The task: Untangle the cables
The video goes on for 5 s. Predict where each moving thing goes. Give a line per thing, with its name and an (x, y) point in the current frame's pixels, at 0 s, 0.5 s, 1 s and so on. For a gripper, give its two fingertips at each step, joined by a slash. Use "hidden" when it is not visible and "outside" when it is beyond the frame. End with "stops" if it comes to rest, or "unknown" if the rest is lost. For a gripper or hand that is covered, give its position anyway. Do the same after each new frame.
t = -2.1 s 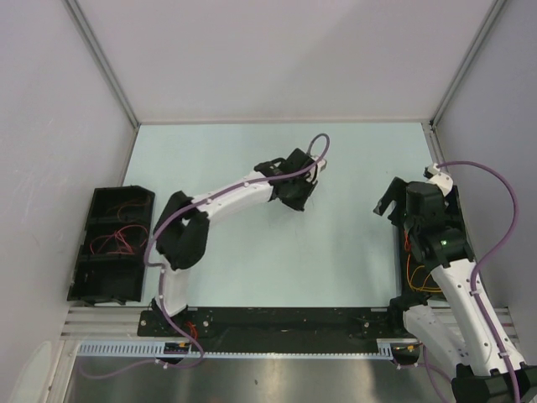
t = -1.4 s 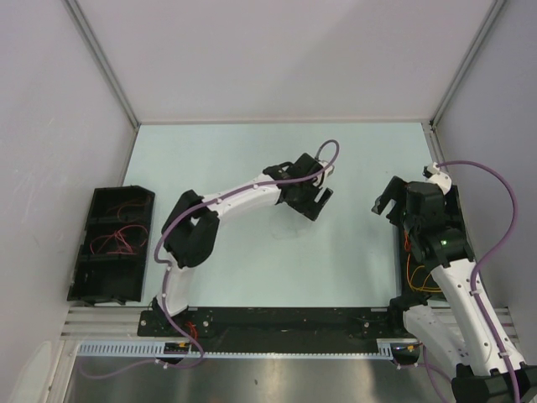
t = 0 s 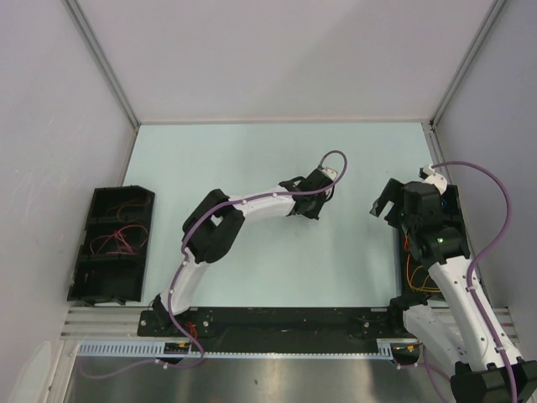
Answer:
thin white cable: (290, 226) (291, 220) (292, 210) hidden (134, 215) (70, 288) (88, 268) (113, 247) (118, 255) (119, 249) (119, 256)
robot's left gripper: (313, 214)/(313, 214) (301, 199)/(301, 199) (264, 176)/(264, 176) (182, 124)/(182, 124) (38, 138)/(38, 138) outside (9, 149)/(9, 149) (35, 175)/(35, 175) (53, 174)/(53, 174) (110, 169)/(110, 169) (77, 209)/(77, 209)
robot's right gripper: (377, 203)/(405, 216) (375, 202)/(403, 215) (374, 202)/(401, 215) (369, 200)/(394, 213) (361, 203)/(386, 216) (347, 211)/(372, 222) (343, 213)/(368, 225) (343, 217)/(369, 228) (340, 219)/(366, 229) (338, 220)/(364, 230) (336, 221)/(363, 230)

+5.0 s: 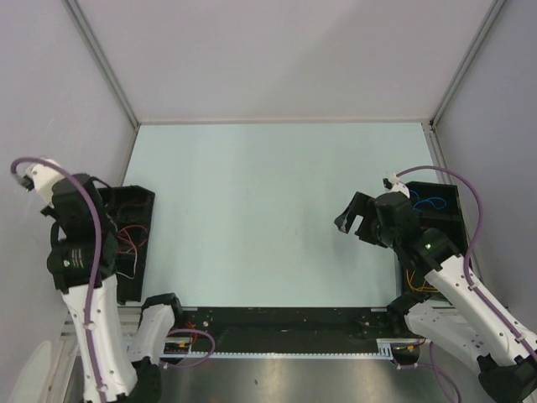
thin white cable: (119, 257) (120, 254) (116, 255) (112, 254) (111, 251) (112, 254) (107, 256) (102, 256) stops
robot's left gripper: (77, 205)/(77, 205) (112, 245)/(112, 245) (101, 259)/(101, 259) (112, 271)/(112, 271) (89, 267)/(88, 266) (89, 267)/(83, 244) (104, 218)/(113, 190) (156, 194)/(184, 181) (146, 206)/(173, 194) (169, 207)/(197, 204) (169, 197)/(197, 196)
robot's right gripper: (337, 221)/(363, 230) (335, 224)/(362, 233) (334, 228)/(361, 236) (330, 230)/(357, 237) (320, 228)/(347, 235) (319, 227)/(346, 233) (319, 227)/(346, 232) (315, 222)/(341, 228) (309, 225)/(333, 225) (325, 214)/(350, 214) (354, 200)/(381, 209)

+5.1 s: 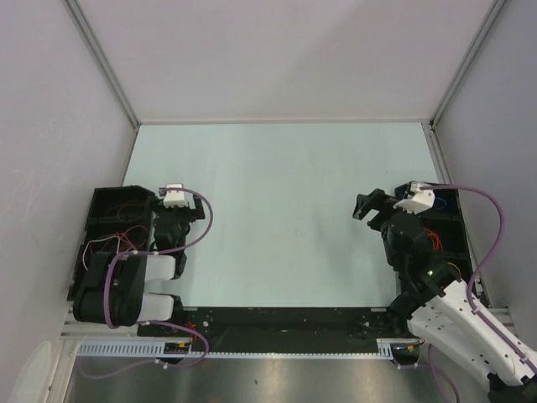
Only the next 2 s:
robot's right gripper: (359, 196)/(388, 204) (369, 214)/(397, 216) (364, 199)/(390, 198) (368, 198)/(394, 198) (369, 197)/(396, 199)

